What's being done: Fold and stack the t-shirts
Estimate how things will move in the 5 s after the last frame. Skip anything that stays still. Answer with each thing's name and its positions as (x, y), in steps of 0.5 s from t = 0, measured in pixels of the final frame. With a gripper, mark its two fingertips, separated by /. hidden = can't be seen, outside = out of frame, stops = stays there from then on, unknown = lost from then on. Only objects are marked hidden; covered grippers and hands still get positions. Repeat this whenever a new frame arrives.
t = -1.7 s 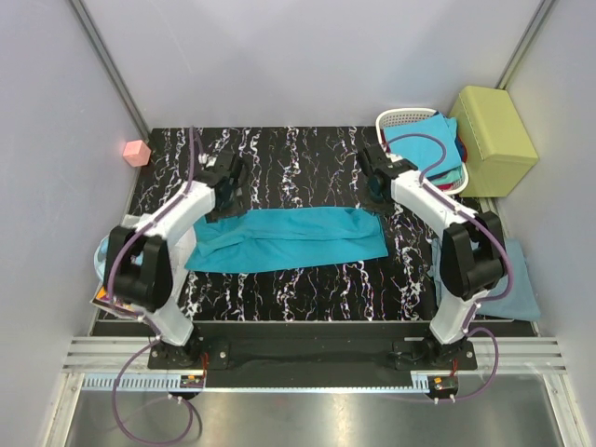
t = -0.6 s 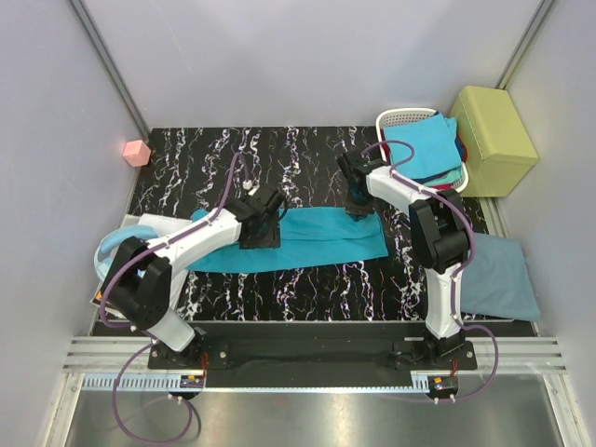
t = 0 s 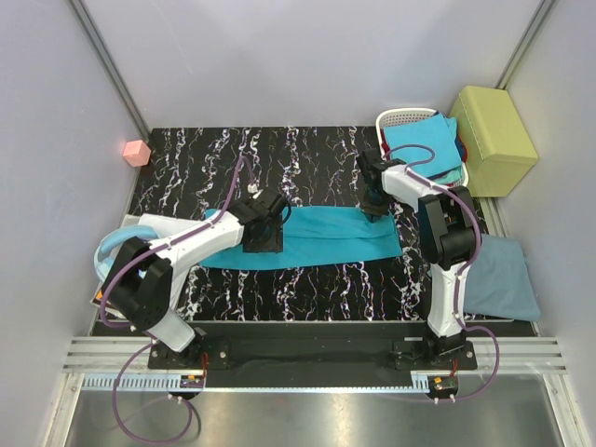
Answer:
teal t-shirt: (300, 237) (309, 237) stops
robot's left gripper: (259, 251)/(277, 250) (255, 252)/(273, 252) (244, 232)/(266, 231) (235, 227)/(253, 224) (247, 231)/(250, 231) (253, 239)/(255, 239) (230, 238)/(235, 236) (236, 218)/(240, 217) (235, 214)/(237, 214) stops
robot's right gripper: (373, 221)/(373, 221) (383, 221)/(384, 222) (363, 196)/(369, 198) (347, 185)/(355, 187) (349, 199)/(356, 200) (348, 203)/(355, 204) (342, 212)/(348, 213) (326, 219)/(332, 219) (291, 222)/(300, 221) (270, 225)/(283, 225) (267, 229)/(280, 229)

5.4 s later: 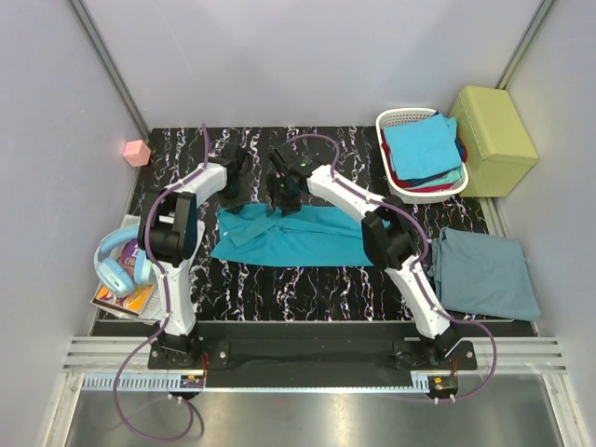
robot's right gripper: (269, 215)/(281, 216) (271, 222)/(282, 222) (268, 239)/(278, 238) (260, 213)/(271, 212) (277, 213)/(286, 212) (273, 214)/(282, 214) (266, 221)/(274, 221) (270, 222)/(270, 222) (274, 229)/(274, 229) (266, 232)/(266, 232) (268, 220)/(278, 218)

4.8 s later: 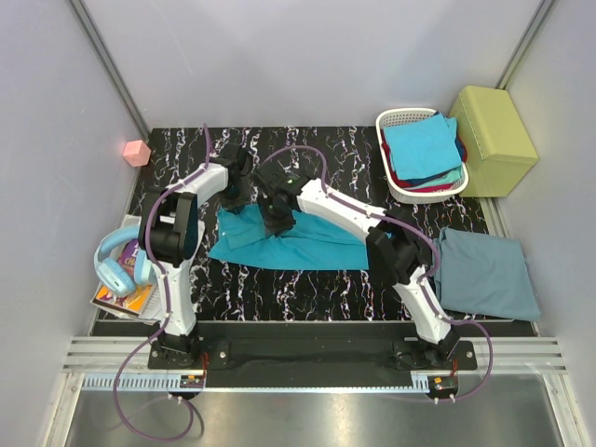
robot's left gripper: (237, 213)/(238, 213) (237, 213)/(238, 213) (237, 213)/(238, 213) (237, 213)/(239, 213) (237, 213)/(238, 213) (237, 213)/(239, 213) (238, 213)/(240, 213) (238, 214)/(240, 213) (237, 219)/(239, 218) (243, 228)/(246, 227) (244, 226)/(246, 225)
robot's right gripper: (268, 236)/(275, 235) (272, 212)/(281, 211) (273, 220)/(281, 219) (273, 225)/(276, 225) (278, 229)/(278, 229) (275, 230)/(275, 230) (274, 250)/(274, 250) (264, 240)/(275, 237) (280, 216)/(289, 214) (292, 221)/(299, 220) (298, 230)/(305, 229)

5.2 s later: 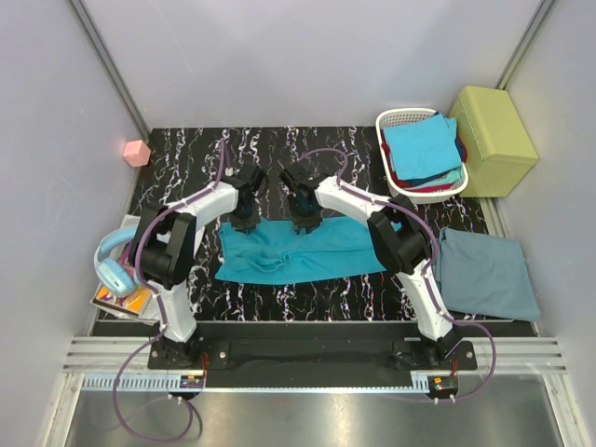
teal t-shirt: (311, 249) (316, 240) (314, 229) stops
robot's left gripper: (246, 231)/(248, 231) (256, 218)/(257, 218) (252, 202)/(253, 202) (245, 183)/(253, 181) (257, 217)/(263, 216) (257, 227)/(262, 226) (255, 225)/(263, 224) (259, 218)/(269, 216) (261, 223)/(270, 222) stops
robot's right gripper: (299, 232)/(306, 231) (317, 219)/(317, 219) (305, 204)/(305, 204) (310, 193)/(317, 193) (331, 211)/(338, 211) (334, 211)/(342, 211) (348, 203)/(358, 204) (349, 203)/(360, 204) (349, 206)/(363, 207) (353, 230)/(367, 232) (358, 239)/(366, 241)

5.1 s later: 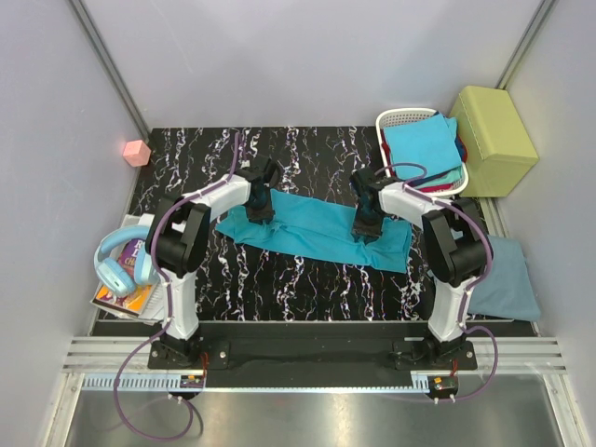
teal t-shirt: (315, 230) (311, 233) (306, 238) (301, 241) (300, 242) (302, 242) (304, 241) (304, 241) (304, 241) (305, 241) (309, 237)
robot's left gripper: (261, 223)/(267, 222) (265, 217)/(266, 217) (271, 204)/(271, 204) (291, 197)/(291, 197) (303, 200)/(303, 200) (286, 197)/(287, 197) (269, 169)/(298, 169) (253, 209)/(283, 208) (256, 220)/(285, 221) (255, 234)/(283, 236) (256, 236)/(284, 237)
robot's right gripper: (358, 241)/(365, 243) (356, 249)/(356, 249) (327, 272)/(327, 272) (298, 278)/(298, 278) (278, 274)/(278, 274) (295, 280)/(295, 280) (260, 236)/(290, 231) (317, 162)/(338, 166) (316, 174)/(322, 175) (319, 182)/(328, 183) (324, 183)/(324, 183)

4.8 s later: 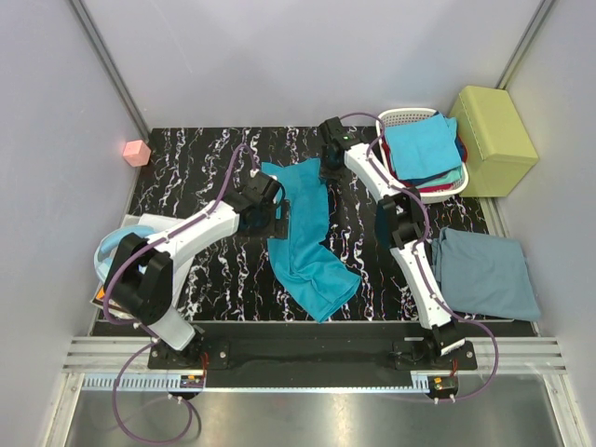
teal t-shirt: (305, 240) (313, 233) (321, 225) stops
robot's left gripper: (256, 235)/(284, 237) (257, 238)/(283, 240) (258, 240)/(284, 242) (258, 234)/(289, 236) (286, 258)/(314, 262) (303, 272)/(330, 278) (292, 282)/(318, 288) (284, 287)/(311, 292) (278, 294)/(297, 298) (264, 295)/(285, 299) (276, 279)/(303, 283)
robot's right gripper: (323, 183)/(326, 183) (329, 177)/(329, 177) (350, 166)/(350, 166) (336, 155)/(360, 163) (357, 202)/(384, 209) (371, 256)/(378, 258) (358, 281)/(358, 281) (345, 295)/(345, 295) (335, 280)/(338, 281) (339, 275)/(350, 276) (348, 281)/(363, 282)

